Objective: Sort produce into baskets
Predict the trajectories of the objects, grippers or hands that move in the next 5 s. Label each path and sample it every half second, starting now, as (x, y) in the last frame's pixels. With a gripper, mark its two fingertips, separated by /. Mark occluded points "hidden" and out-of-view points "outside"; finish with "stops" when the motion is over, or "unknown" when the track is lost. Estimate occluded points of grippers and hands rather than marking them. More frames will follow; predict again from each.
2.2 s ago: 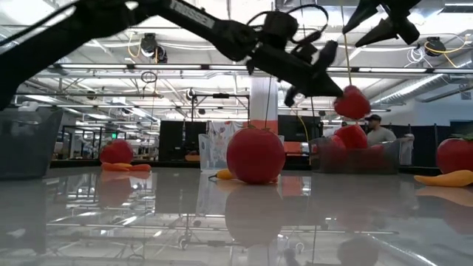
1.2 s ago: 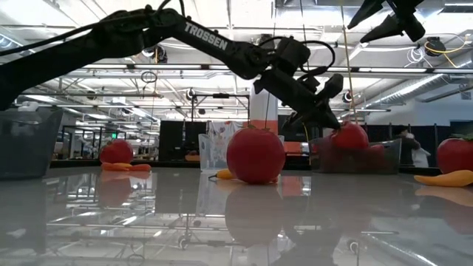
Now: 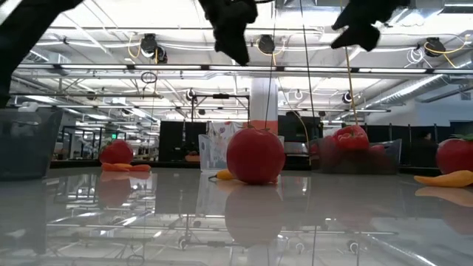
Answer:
red tomato: (256, 156) (256, 156) (256, 156) (256, 156) (256, 156) (257, 140) (245, 99) (243, 100) (247, 128) (247, 145) (250, 153)
robot's left gripper: (244, 66)/(246, 63) (190, 64)/(191, 61) (145, 79)/(138, 73) (137, 88)/(125, 79) (140, 87)/(130, 77) (144, 80)/(136, 70) (116, 105)/(115, 93) (119, 115)/(123, 103) (125, 112)/(131, 99) (127, 110)/(134, 97) (131, 107)/(138, 93)
robot's right gripper: (330, 29)/(329, 47) (293, 30)/(286, 48) (285, 81)/(272, 100) (254, 128)/(236, 136) (258, 164)/(242, 166) (257, 159)/(249, 162) (236, 91)/(232, 100) (236, 100)/(246, 105) (234, 134)/(246, 137) (234, 142)/(247, 145) (239, 117)/(254, 124)

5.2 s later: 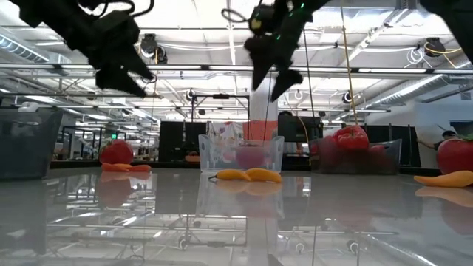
red tomato: (457, 157) (457, 157) (457, 157) (457, 157) (457, 157) (457, 154) (389, 133) (303, 107) (246, 108) (227, 130) (227, 149)
robot's left gripper: (146, 94)/(152, 78) (173, 80)/(177, 61) (187, 82)/(188, 60) (190, 81)/(191, 59) (190, 81)/(191, 59) (190, 81)/(191, 58) (190, 81)/(191, 58) (170, 107)/(177, 87) (136, 100)/(155, 93) (118, 97)/(143, 91) (120, 102)/(141, 98)
robot's right gripper: (254, 90)/(271, 101) (319, 63)/(339, 74) (398, 107)/(441, 103) (434, 142)/outside (435, 171)/outside (441, 172)/outside (366, 103)/(402, 111) (280, 78)/(301, 88) (231, 109)/(246, 117) (212, 126)/(224, 130) (214, 128)/(231, 134)

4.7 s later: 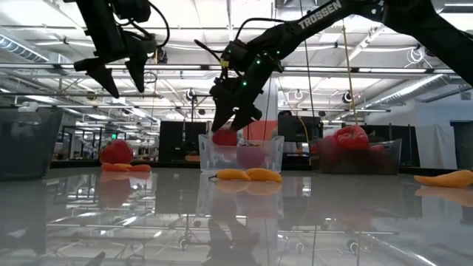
red tomato: (225, 140) (228, 155) (225, 155) (222, 155) (220, 155) stops
red tomato: (116, 154) (116, 154) (113, 154) (110, 154) (106, 154) (149, 141) (191, 128) (226, 122) (231, 141) (234, 154) (233, 154)
robot's left gripper: (118, 98)/(142, 92) (121, 112)/(141, 108) (113, 137)/(128, 139) (100, 151)/(112, 155) (100, 155)/(110, 157) (114, 135)/(124, 135) (189, 104)/(197, 99) (225, 127)/(234, 124) (224, 140)/(237, 139) (227, 114)/(240, 110) (197, 76)/(206, 69)
robot's right gripper: (213, 130)/(227, 134) (226, 122)/(243, 129) (242, 113)/(258, 120) (239, 112)/(255, 120) (239, 113)/(255, 120) (250, 94)/(269, 101) (287, 48)/(312, 56) (346, 41)/(376, 50) (382, 42)/(411, 51) (370, 20)/(389, 46) (399, 12)/(452, 39)

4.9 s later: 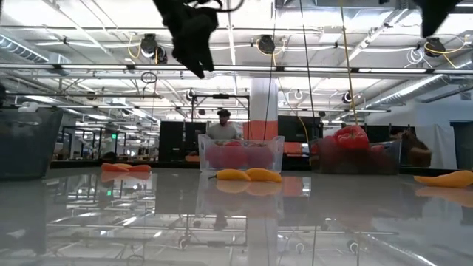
red tomato: hidden hidden hidden (449, 129) (392, 78) (306, 70) (255, 100) (247, 126) (242, 138) (246, 154) (246, 154)
robot's left gripper: (202, 78)/(211, 71) (190, 83)/(196, 73) (193, 83)/(198, 72) (193, 83)/(198, 72) (166, 72)/(169, 58) (152, 87)/(159, 65) (158, 92)/(170, 65) (158, 93)/(172, 69) (158, 93)/(172, 69) (145, 103)/(156, 88) (133, 140)/(139, 141)
robot's right gripper: (388, 4)/(430, 36) (438, 58)/outside outside outside (448, 98)/outside (277, 68)/(304, 82) (234, 99)/(252, 111) (234, 124)/(252, 134) (231, 131)/(253, 142) (232, 112)/(256, 124) (248, 48)/(271, 70)

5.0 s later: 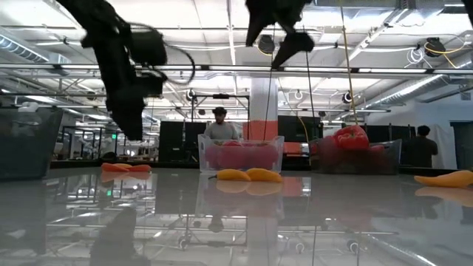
red chili pepper: (137, 168) (137, 168) (137, 168) (136, 168) (146, 117) (92, 40) (10, 22) hidden hidden hidden hidden
orange chili pepper: (263, 175) (263, 175) (263, 175) (263, 175) (263, 175) (263, 175) (263, 175) (263, 175) (264, 176) (266, 176) (245, 141)
orange chili pepper: (232, 175) (232, 175) (232, 175) (232, 175) (232, 175) (232, 175) (232, 175) (232, 175) (232, 175) (232, 175) (217, 176)
robot's left gripper: (133, 140)/(139, 141) (139, 169)/(142, 172) (142, 174)/(143, 176) (149, 171)/(149, 171) (156, 122)/(156, 122) (118, 45)/(118, 43) (13, 38)/(14, 37) outside outside outside (52, 58)/(44, 40)
robot's right gripper: (248, 48)/(271, 70) (276, 33)/(306, 52) (276, 30)/(307, 50) (275, 17)/(306, 42) (271, 17)/(303, 47) (274, 96)/(290, 109) (259, 149)/(273, 152) (267, 164)/(282, 167) (258, 180)/(276, 181) (272, 185)/(278, 186) (231, 120)/(232, 121)

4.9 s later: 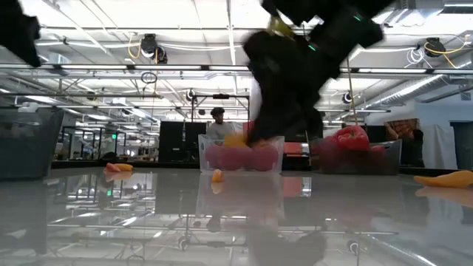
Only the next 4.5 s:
robot's left gripper: (36, 66)/(27, 47) (93, 71)/(90, 67) (106, 108)/(102, 106) (109, 112)/(109, 109) (108, 115)/(110, 112) (109, 115)/(110, 112) (109, 115)/(110, 111) (119, 110)/(119, 103) (128, 100)/(129, 89) (150, 99)/(153, 83)
robot's right gripper: (248, 146)/(249, 147) outside outside outside outside (6, 47)/(37, 70) (215, 30)/(227, 47) (349, 47)/(352, 59) outside outside

